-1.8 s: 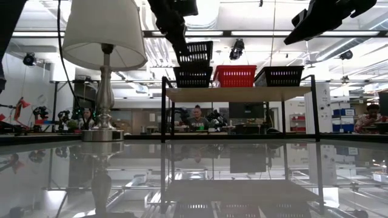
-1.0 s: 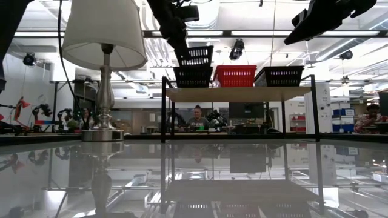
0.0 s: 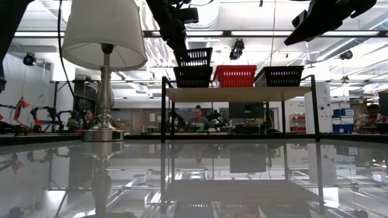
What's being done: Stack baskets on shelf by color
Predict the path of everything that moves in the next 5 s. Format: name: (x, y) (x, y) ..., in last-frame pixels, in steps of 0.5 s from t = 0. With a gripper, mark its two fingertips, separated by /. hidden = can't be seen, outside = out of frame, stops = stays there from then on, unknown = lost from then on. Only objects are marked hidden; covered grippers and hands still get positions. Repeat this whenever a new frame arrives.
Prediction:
black plastic basket: (194, 59) (194, 68) (193, 75) stops
robot's left gripper: (187, 61)/(187, 61) (188, 61)/(188, 61) (180, 43)/(179, 42) (185, 8)/(180, 5) outside outside (160, 1)/outside (157, 6)/(155, 4) stops
robot's right gripper: (286, 44)/(286, 44) (286, 44)/(286, 44) (286, 45)/(286, 45) (289, 52)/(289, 52) (303, 41)/(303, 41) (326, 19)/(326, 19) outside outside outside outside outside

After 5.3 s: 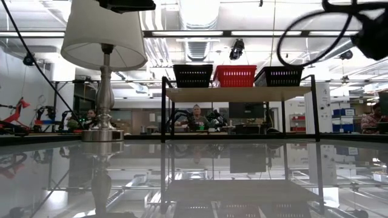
black plastic basket: hidden (287, 40) (250, 17) (242, 29) (264, 45) (276, 58) (278, 64) (278, 67) (279, 71) (279, 75) (279, 75)
robot's left gripper: (156, 7)/(154, 5) (156, 7)/(154, 5) (156, 7)/(154, 5) (155, 10)/(153, 8) (155, 11)/(153, 9) (155, 11)/(153, 9) (155, 11)/(153, 10) (155, 12)/(153, 10) (155, 12)/(153, 10) (156, 10)/(154, 6) (154, 32)/(154, 20)
robot's right gripper: outside (358, 39)/(357, 40) (277, 19)/(277, 19) (256, 26)/(256, 26) (275, 44)/(275, 44) (290, 53)/(290, 53) (290, 62)/(290, 62) (289, 63)/(288, 63) (287, 57)/(286, 57) (285, 40)/(284, 40) (263, 28)/(263, 28)

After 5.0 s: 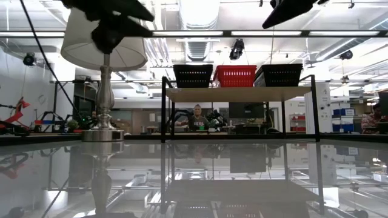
red plastic basket: hidden hidden hidden hidden hidden hidden (125, 56) (145, 52) (171, 48) (176, 44) (184, 47)
robot's left gripper: (154, 32)/(154, 20) outside/(9, 77) outside outside outside outside (89, 21)/(89, 21) (149, 22)/(149, 22) (158, 28)/(158, 28) (167, 24)/(167, 24) (185, 1)/(171, 0)
robot's right gripper: (263, 28)/(263, 28) (262, 39)/(262, 39) (265, 46)/(265, 46) (266, 48)/(266, 48) (266, 49)/(266, 49) (269, 45)/(269, 45) (261, 4)/(251, 14) outside/(206, 5) (203, 2)/(188, 20) (201, 15)/(196, 20) (202, 20)/(202, 20)

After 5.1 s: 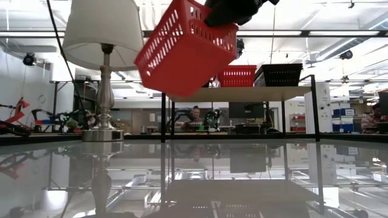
red plastic basket: (186, 48) (208, 44) (230, 40) (233, 51) (234, 62) (235, 69) (235, 73) stops
robot's left gripper: outside outside outside outside outside outside outside outside (91, 1)/(91, 1) (79, 7)/(79, 7) (83, 26)/(83, 26)
robot's right gripper: (205, 21)/(205, 22) (207, 11)/(207, 11) (226, 23)/(226, 23) (230, 48)/(230, 48) (230, 60)/(230, 60) (232, 63)/(232, 63) (237, 52)/(236, 54) (241, 27)/(241, 27) (273, 26)/(273, 26) (296, 25)/(296, 25) (308, 30)/(307, 30)

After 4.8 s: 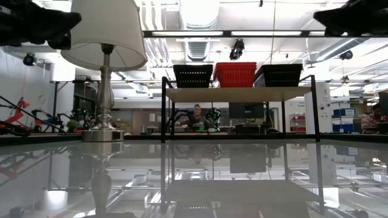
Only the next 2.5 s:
robot's left gripper: (82, 22)/(82, 22) (83, 22)/(83, 22) (84, 27)/(84, 27) stops
robot's right gripper: (306, 30)/(306, 30) (310, 40)/(309, 41) (311, 46)/(311, 46) stops

